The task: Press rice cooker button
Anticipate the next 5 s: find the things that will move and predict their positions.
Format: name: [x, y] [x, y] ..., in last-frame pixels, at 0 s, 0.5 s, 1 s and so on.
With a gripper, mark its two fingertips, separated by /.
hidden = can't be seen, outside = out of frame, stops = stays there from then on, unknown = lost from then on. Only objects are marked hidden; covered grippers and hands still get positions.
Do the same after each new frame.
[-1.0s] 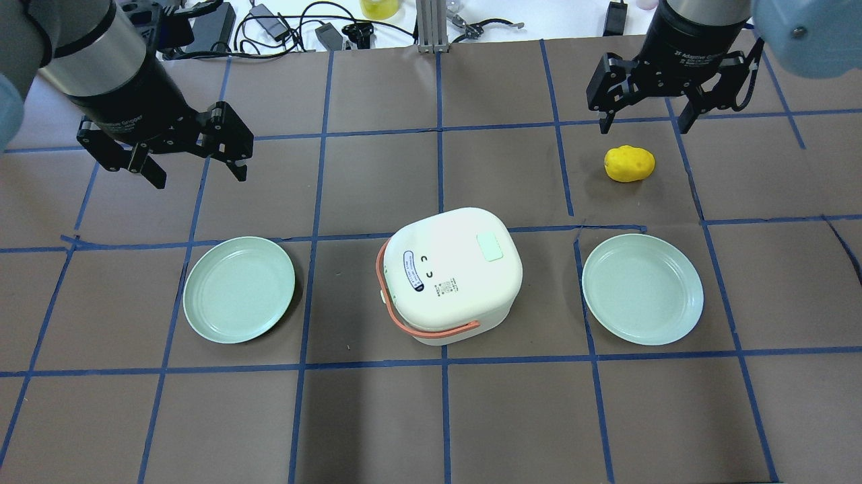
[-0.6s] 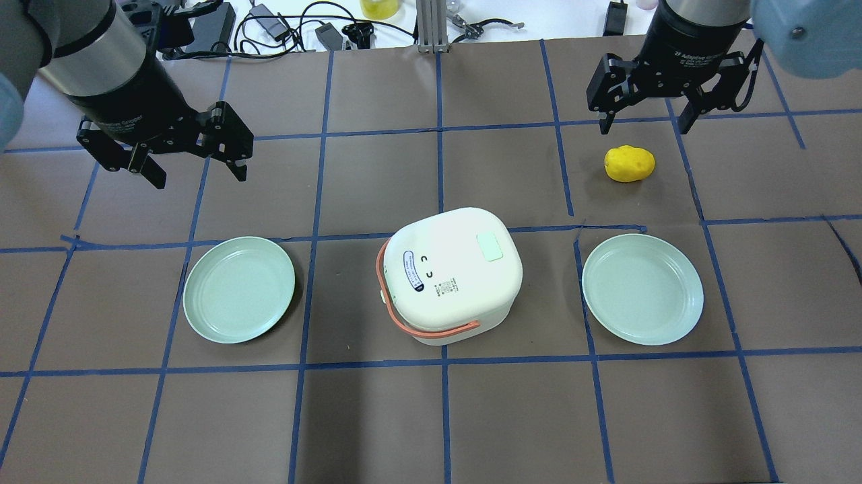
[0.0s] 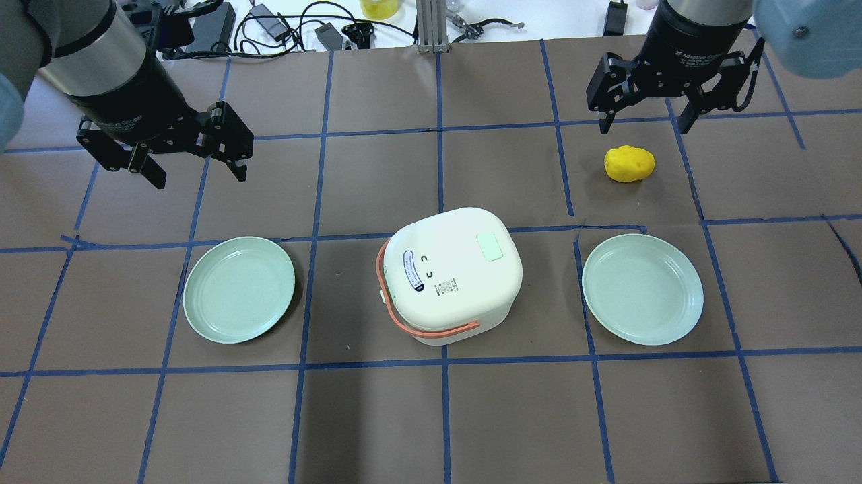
robot's right gripper: [607, 127]/[679, 127] [607, 124]/[680, 125] [605, 125]/[679, 126] [585, 137]/[638, 137] [549, 164]/[552, 164] [512, 204]/[512, 204] [500, 228]/[500, 228] [494, 237]/[494, 237] stops

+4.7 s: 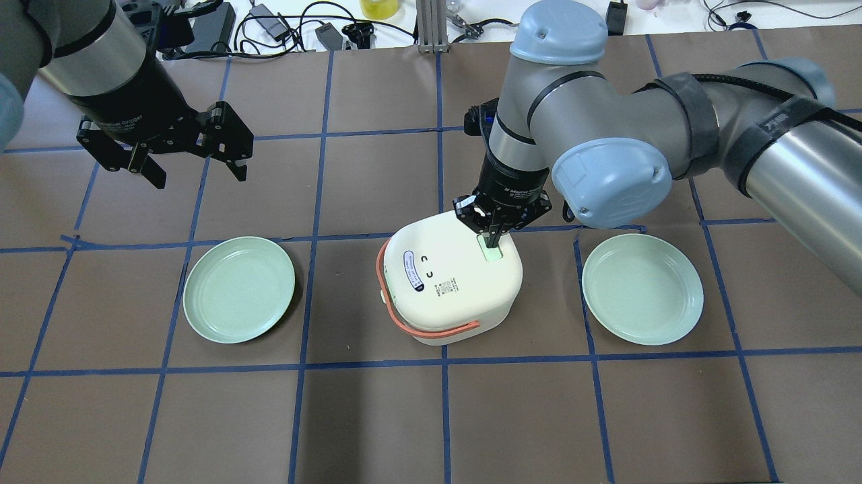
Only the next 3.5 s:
white rice cooker lid: [453, 268] [449, 262] [446, 257] [428, 254] [397, 254] stops
robot's right gripper: [491, 242]/[491, 242] [490, 235]/[490, 235] [474, 190]/[476, 190] [458, 128]/[506, 132] [501, 122]/[575, 124] [553, 118]/[626, 122] [587, 118]/[661, 121] [591, 120]/[665, 124]

